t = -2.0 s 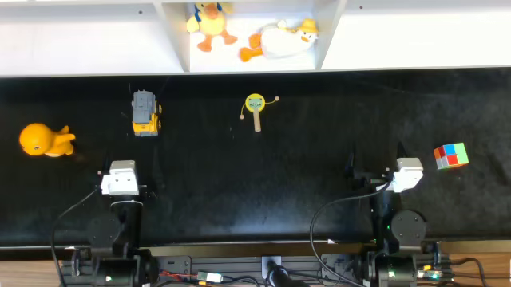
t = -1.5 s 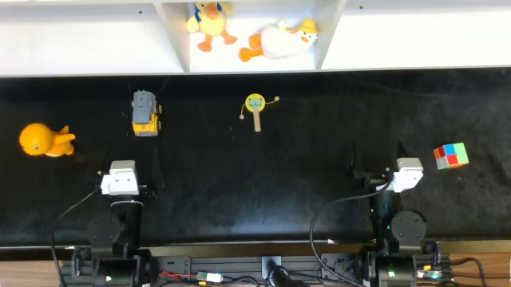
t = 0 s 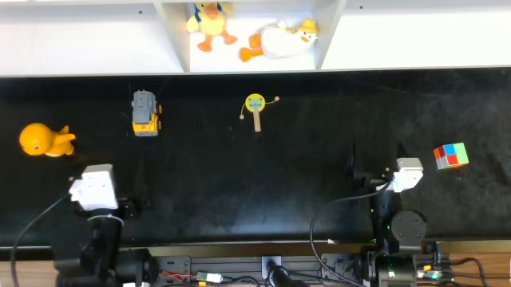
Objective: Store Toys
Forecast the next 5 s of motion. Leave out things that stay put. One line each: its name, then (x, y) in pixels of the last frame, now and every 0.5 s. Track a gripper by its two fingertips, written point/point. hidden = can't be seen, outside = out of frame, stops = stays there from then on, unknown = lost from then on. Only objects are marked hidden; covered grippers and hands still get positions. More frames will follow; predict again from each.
robot's left gripper: (91, 165)/(139, 161) (69, 181)/(118, 170) (43, 190)/(93, 172) (30, 181)/(76, 162) (24, 177)/(72, 157) (10, 165)/(61, 146) (1, 168)/(46, 149) (6, 161)/(46, 148) (1, 153)/(43, 146) (7, 153)/(47, 148) (12, 145)/(50, 141)

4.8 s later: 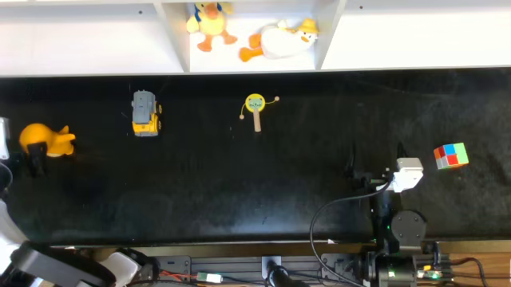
orange rubber animal toy: (46, 141) (46, 141) (46, 141) (45, 141) (43, 140) (41, 135) (35, 116) (26, 87) (18, 72) (21, 59) (24, 54)
robot's left gripper: (4, 148)/(44, 143) (15, 138)/(50, 136) (21, 144)/(54, 142) (23, 152)/(53, 149) (27, 147)/(38, 146) (32, 144)/(36, 143) (21, 128)/(24, 128) (16, 92)/(18, 91) (3, 84)/(6, 83) (8, 70)/(11, 69) (13, 65)/(15, 64)

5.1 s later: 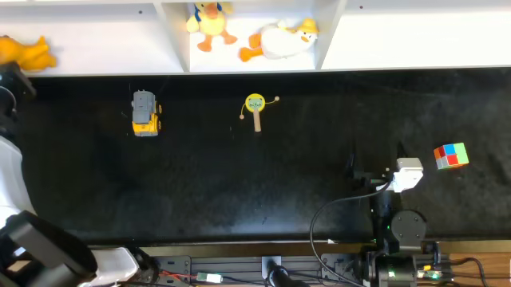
orange rubber animal toy: (24, 53) (27, 51) (30, 48) (33, 46) (34, 43) (36, 40) (37, 37) (37, 35) stops
robot's left gripper: (13, 65)/(15, 65) (17, 67)/(19, 66) (27, 59)/(29, 58) (24, 58)/(26, 57) (25, 57)/(27, 56) (28, 50)/(30, 49) (29, 48)/(32, 48) (33, 43)/(35, 42) (21, 46)/(47, 39) (28, 57)/(58, 48) (30, 69)/(68, 57)

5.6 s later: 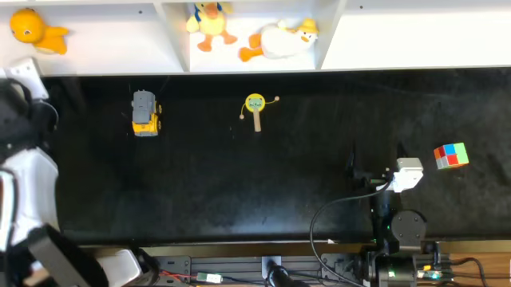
robot's left gripper: (38, 94)/(77, 82) (53, 119)/(92, 106) (93, 114)/(132, 109) (100, 129)/(139, 125) (124, 128)/(161, 129) (126, 125)/(162, 126) (128, 123)/(162, 123) (134, 121)/(155, 121) (136, 121)/(152, 120) stops

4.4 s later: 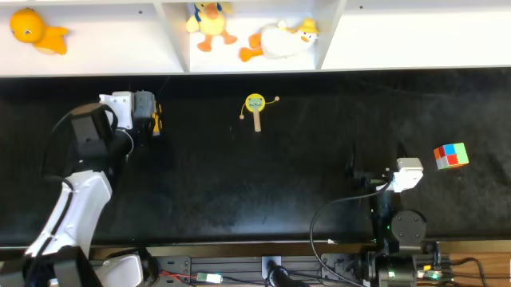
yellow and grey toy truck: (146, 114) (144, 113) (142, 113) (138, 102) (133, 90) (127, 67) (125, 55) (126, 53) (126, 50) (127, 47) (127, 44)
robot's left gripper: (137, 122)/(152, 122) (135, 123)/(151, 122) (132, 122)/(148, 121) (128, 116)/(145, 116) (121, 98)/(138, 98) (114, 73)/(132, 73) (113, 62)/(130, 62) (114, 60)/(131, 60) (116, 57)/(132, 57) (114, 52)/(131, 51) (116, 50)/(132, 50)

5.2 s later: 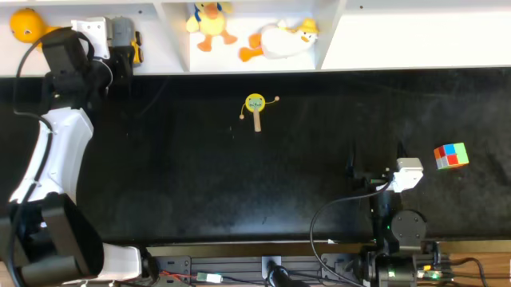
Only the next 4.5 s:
robot's left gripper: (115, 49)/(132, 49) (119, 48)/(130, 48) (116, 53)/(138, 52) (108, 70)/(142, 67) (102, 86)/(142, 83) (97, 108)/(139, 106) (107, 120)/(152, 122) (110, 128)/(154, 128) (98, 137)/(142, 132) (100, 149)/(143, 142)

